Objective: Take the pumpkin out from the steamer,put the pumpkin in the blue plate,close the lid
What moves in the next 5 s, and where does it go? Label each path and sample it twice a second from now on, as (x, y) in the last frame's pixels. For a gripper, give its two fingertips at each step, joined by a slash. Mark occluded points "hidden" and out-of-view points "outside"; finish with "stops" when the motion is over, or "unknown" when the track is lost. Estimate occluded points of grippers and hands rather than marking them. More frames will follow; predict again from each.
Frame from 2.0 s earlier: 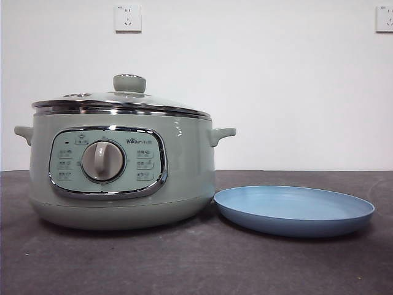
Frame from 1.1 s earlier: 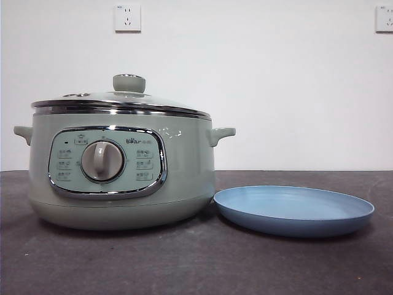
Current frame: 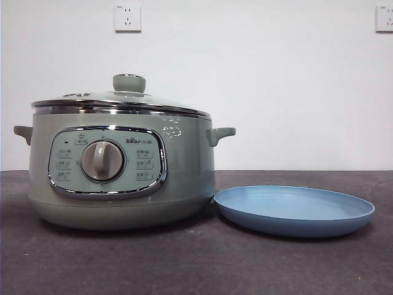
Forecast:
glass steamer lid with knob: (121, 100) (121, 100) (121, 100) (121, 100) (121, 100) (120, 96) (106, 64) (68, 11) (38, 4) (25, 2) (18, 4)
left gripper: outside outside (88, 39)/(119, 14) (114, 81)/(146, 69) (113, 91)/(147, 86) (117, 86)/(144, 82) (113, 73)/(140, 68) outside outside outside outside
right gripper: outside outside outside outside outside outside outside (260, 13)/(278, 27) (147, 55)/(193, 68) (97, 129)/(149, 134) (98, 151)/(143, 154)

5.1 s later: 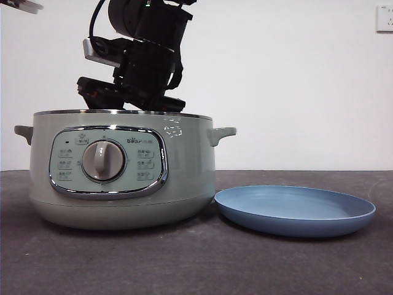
glass steamer lid with knob: (17, 4) (28, 2) (62, 0) (64, 0) (60, 7) (72, 42) (114, 95) (122, 98) (124, 101) stops
orange toy pumpkin: hidden (264, 36) (344, 95) (299, 173) (297, 193) stops
left gripper: outside outside outside outside outside outside (112, 83)/(140, 80) (119, 89)/(147, 85) (119, 87)/(148, 81) (114, 61)/(146, 49) outside
right gripper: (98, 154)/(142, 156) (237, 31)/(290, 31) (312, 96)/(373, 92) (271, 171)/(322, 168) (270, 167)/(323, 166) (271, 133)/(328, 137) outside outside outside outside outside

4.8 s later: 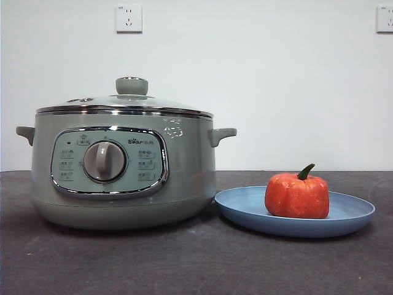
right gripper: outside (360, 3)/(363, 9) (359, 4)/(362, 10) (359, 5)/(362, 11) (359, 5)/(362, 11) (359, 5)/(362, 11) (362, 12)/(365, 18) (370, 30)/(374, 37) outside outside outside

